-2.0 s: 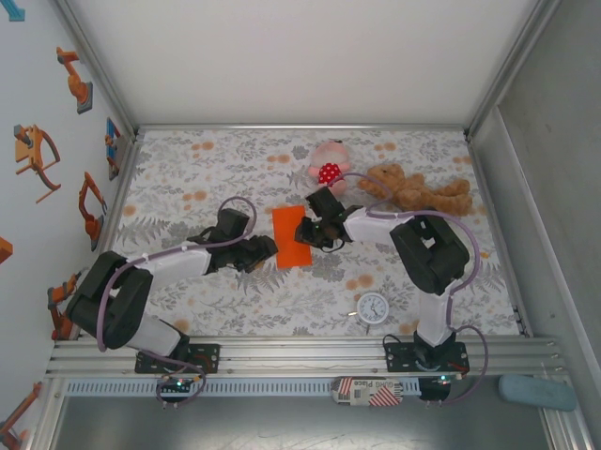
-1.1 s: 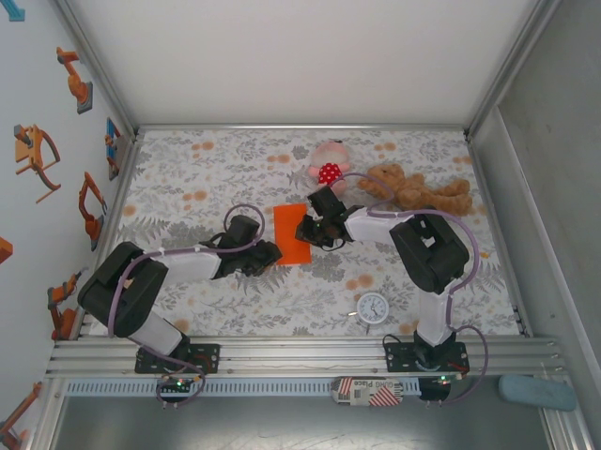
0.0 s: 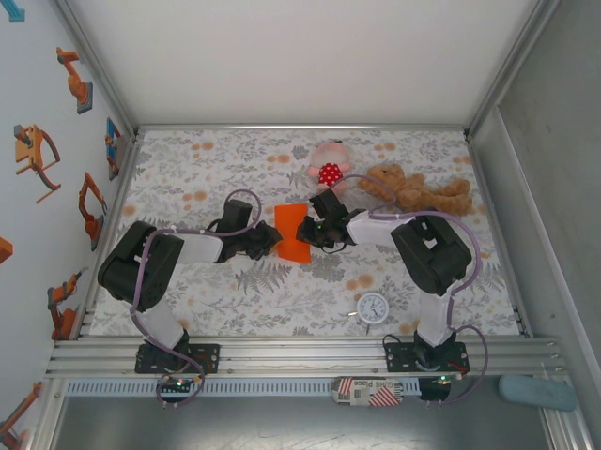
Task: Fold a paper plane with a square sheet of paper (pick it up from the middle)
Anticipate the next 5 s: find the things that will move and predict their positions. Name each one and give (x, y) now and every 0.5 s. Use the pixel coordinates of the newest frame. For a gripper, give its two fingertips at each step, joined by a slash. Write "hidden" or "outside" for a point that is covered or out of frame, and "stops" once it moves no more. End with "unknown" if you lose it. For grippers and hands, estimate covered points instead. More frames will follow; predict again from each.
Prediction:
robot's left gripper: (281, 242)/(283, 240) (282, 239)/(283, 239) (281, 234)/(282, 234) (282, 231)/(282, 231) (282, 234)/(282, 233) (282, 234)/(283, 234) (282, 235)/(283, 234) (266, 227)/(272, 220) (285, 226)/(290, 221) (289, 232)/(294, 229) (289, 232)/(294, 229)
robot's right gripper: (299, 236)/(304, 238) (299, 235)/(306, 237) (298, 227)/(320, 224) (286, 245)/(302, 233) (286, 257)/(299, 242) (286, 247)/(293, 239) (286, 243)/(286, 243) (286, 249)/(286, 249) (288, 261)/(288, 261) (289, 260)/(289, 260) (297, 254)/(298, 254)

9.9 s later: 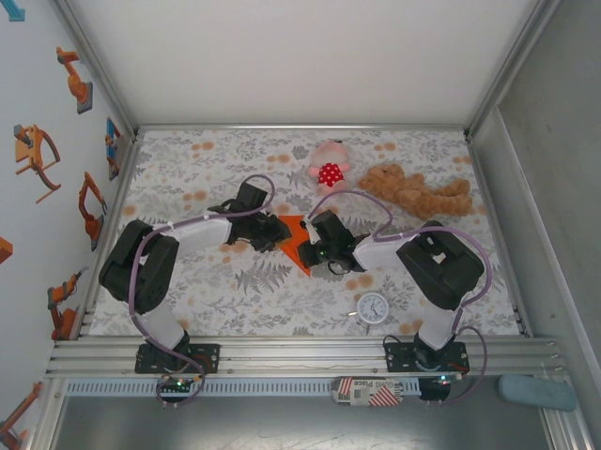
robot's left gripper: (286, 241)/(291, 238) (293, 246)/(294, 244) (291, 248)/(293, 247) stops
robot's right gripper: (299, 251)/(299, 251) (299, 251)/(299, 251) (299, 251)/(299, 251) (299, 251)/(299, 251) (299, 251)/(299, 251) (298, 250)/(300, 250) (306, 238)/(310, 238) (294, 258)/(294, 258) stops

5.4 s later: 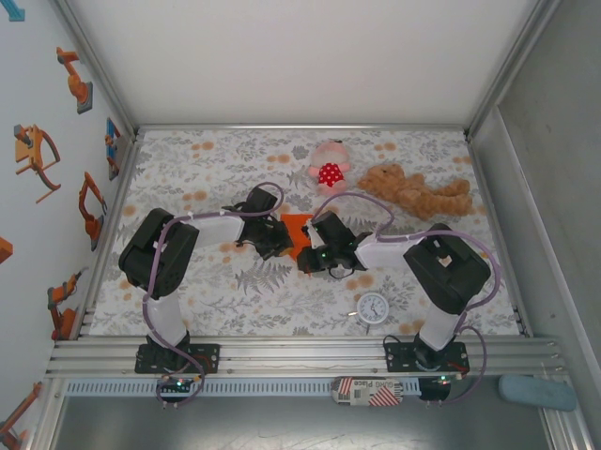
robot's left gripper: (290, 250)/(291, 249) (290, 250)/(291, 249) (290, 250)/(291, 249) (291, 250)/(292, 249) (290, 249)/(291, 249) (294, 237)/(295, 236) (298, 251)/(298, 250) (295, 254)/(295, 254) (281, 241)/(281, 241) (259, 216)/(261, 215) (256, 235)/(266, 227)
robot's right gripper: (298, 264)/(298, 264) (302, 267)/(302, 267) (313, 277)/(313, 277) (302, 260)/(302, 260) (299, 262)/(300, 262) (301, 264)/(301, 264) (301, 264)/(301, 264) (301, 264)/(301, 264) (302, 264)/(302, 264) (301, 248)/(302, 248) (297, 246)/(301, 246)

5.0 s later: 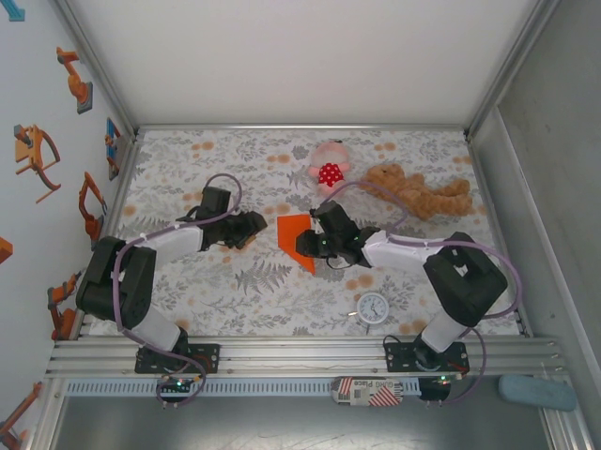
orange paper sheet: (297, 240) (297, 240) (298, 240) (298, 240) (298, 239) (297, 238) (288, 232) (279, 227) stops
robot's left gripper: (256, 235)/(266, 227) (272, 241)/(281, 234) (276, 245)/(283, 239) (281, 245)/(285, 241) (288, 242)/(291, 238) (290, 241)/(292, 239) (287, 239)/(287, 239) (272, 230)/(272, 229) stops
robot's right gripper: (297, 245)/(301, 246) (304, 256)/(308, 256) (304, 255)/(308, 255) (305, 254)/(308, 255) (305, 254)/(308, 255) (305, 253)/(309, 254) (305, 238)/(315, 238) (295, 243)/(305, 238) (284, 249)/(292, 243) stops

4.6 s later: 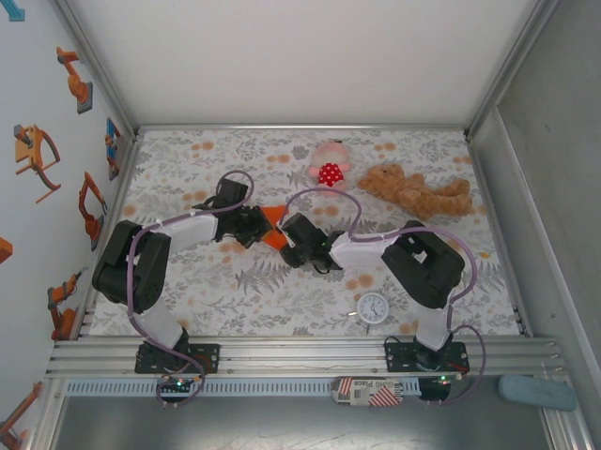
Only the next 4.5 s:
robot's left gripper: (271, 231)/(272, 231) (271, 232)/(272, 231) (270, 234)/(272, 231) (250, 223)/(259, 213) (253, 240)/(262, 230) (267, 239)/(274, 232) (269, 242)/(277, 235) (269, 247)/(278, 239) (269, 246)/(280, 238) (266, 232)/(278, 223)

